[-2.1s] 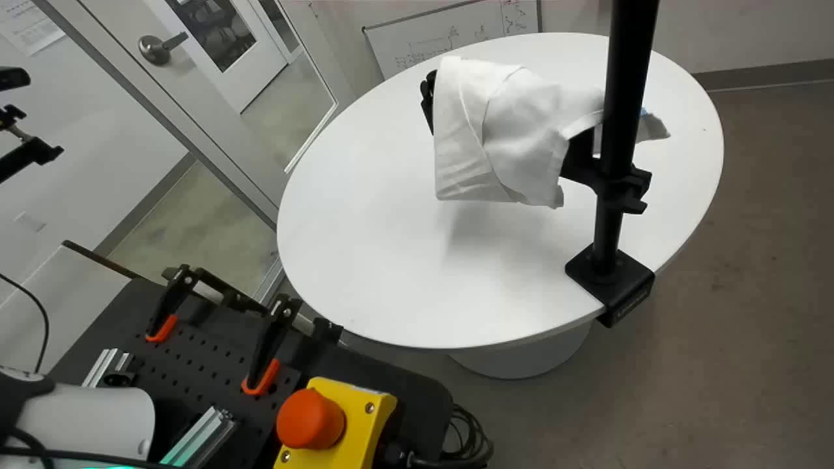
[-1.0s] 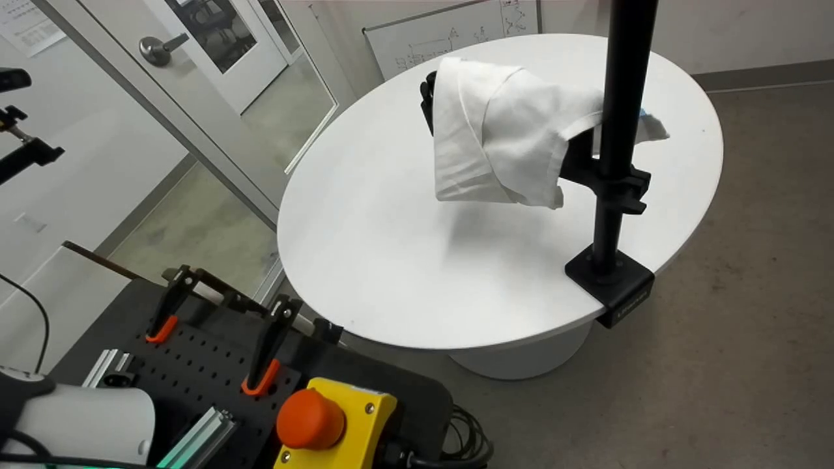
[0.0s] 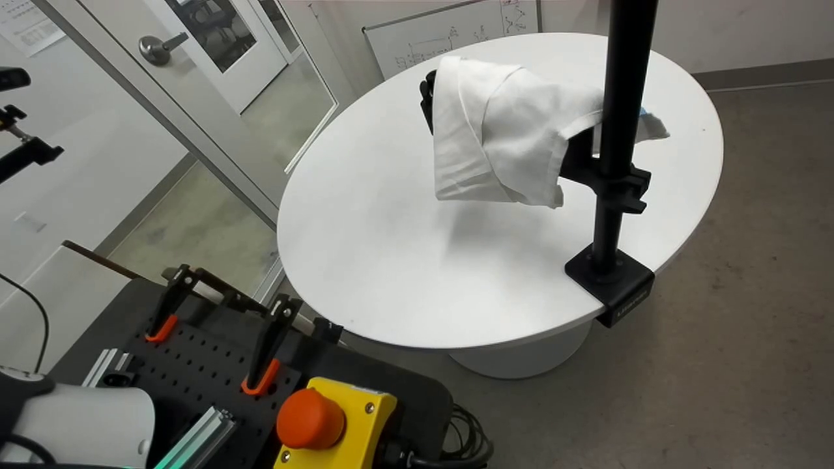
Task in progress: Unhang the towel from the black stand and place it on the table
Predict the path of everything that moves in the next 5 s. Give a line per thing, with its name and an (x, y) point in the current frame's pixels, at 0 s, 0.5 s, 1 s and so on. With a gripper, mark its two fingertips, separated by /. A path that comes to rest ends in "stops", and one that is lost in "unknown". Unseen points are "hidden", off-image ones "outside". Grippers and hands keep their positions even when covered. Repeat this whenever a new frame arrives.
gripper: outside outside outside outside outside (537, 30)/(542, 2) (540, 54)/(549, 24) (534, 66)/(543, 38) (529, 69)/(537, 43) (521, 74)/(528, 49) (520, 83)/(524, 66)

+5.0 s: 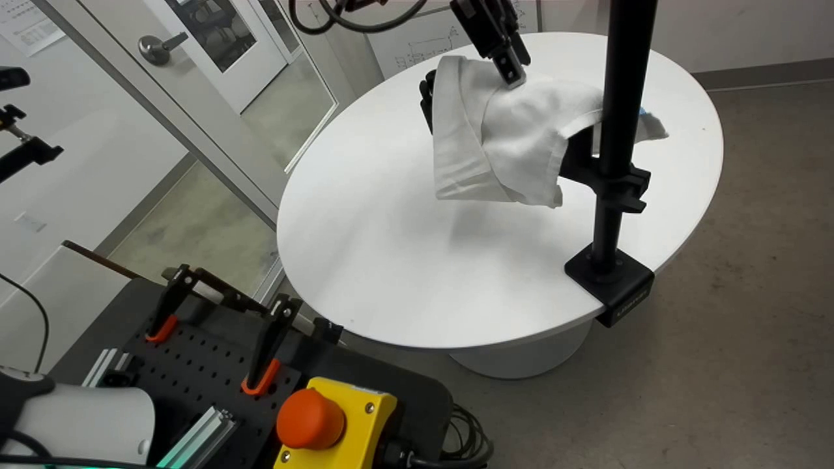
white towel with blue stripes: (520, 130) (517, 127) (516, 121) (496, 67) (457, 31) (400, 19) (338, 35) (334, 91) (330, 135) (326, 147) (340, 169)
gripper: (520, 83)/(524, 66) (524, 80)/(524, 77) (524, 69)/(525, 67) outside outside outside outside (306, 44)/(305, 44) (321, 75)/(319, 76) (315, 94)/(313, 95) (310, 97)/(306, 100)

